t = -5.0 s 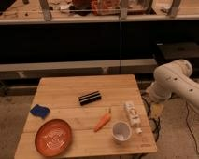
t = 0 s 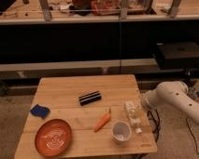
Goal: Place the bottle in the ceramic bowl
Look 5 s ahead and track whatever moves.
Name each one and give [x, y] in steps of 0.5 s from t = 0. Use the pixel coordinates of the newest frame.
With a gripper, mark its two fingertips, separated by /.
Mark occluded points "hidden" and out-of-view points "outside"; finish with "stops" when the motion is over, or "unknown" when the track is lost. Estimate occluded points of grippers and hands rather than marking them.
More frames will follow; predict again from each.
robot's right gripper: [132, 115]/[138, 97] [130, 116]/[137, 98] [130, 116]/[136, 99] [129, 117]/[136, 100] [129, 117]/[136, 101] [128, 118]/[135, 102] [128, 119]/[135, 102] [127, 119]/[134, 103] [127, 119]/[133, 103] stops

